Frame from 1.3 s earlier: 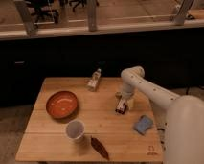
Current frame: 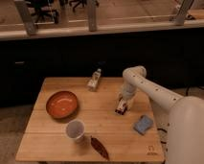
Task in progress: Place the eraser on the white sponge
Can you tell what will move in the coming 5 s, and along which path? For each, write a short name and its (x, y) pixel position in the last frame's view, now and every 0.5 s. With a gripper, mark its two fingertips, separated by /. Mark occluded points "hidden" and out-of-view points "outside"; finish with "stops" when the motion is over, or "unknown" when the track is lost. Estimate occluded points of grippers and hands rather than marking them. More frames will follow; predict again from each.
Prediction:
black eraser with white label: (122, 107) (121, 106) (121, 106) (122, 108) (124, 111) (128, 113) (132, 115) (135, 119) (136, 122) (136, 125) (137, 125)
robot's right gripper: (124, 107)/(119, 102) (123, 105)/(122, 104) (122, 105)/(122, 104) (123, 106)/(123, 105) (125, 109)/(125, 108) (130, 110)/(129, 109) (134, 113)/(133, 112) (137, 116)/(136, 115) (137, 120)/(137, 118) (137, 122)/(137, 121) (139, 123)/(139, 121)

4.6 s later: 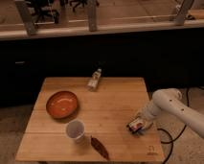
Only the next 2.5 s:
robot's right gripper: (137, 122)/(137, 121) (140, 123)/(139, 121) (141, 123)/(140, 121) (141, 123)/(140, 122) (143, 127)/(138, 118) (147, 133)/(136, 113)

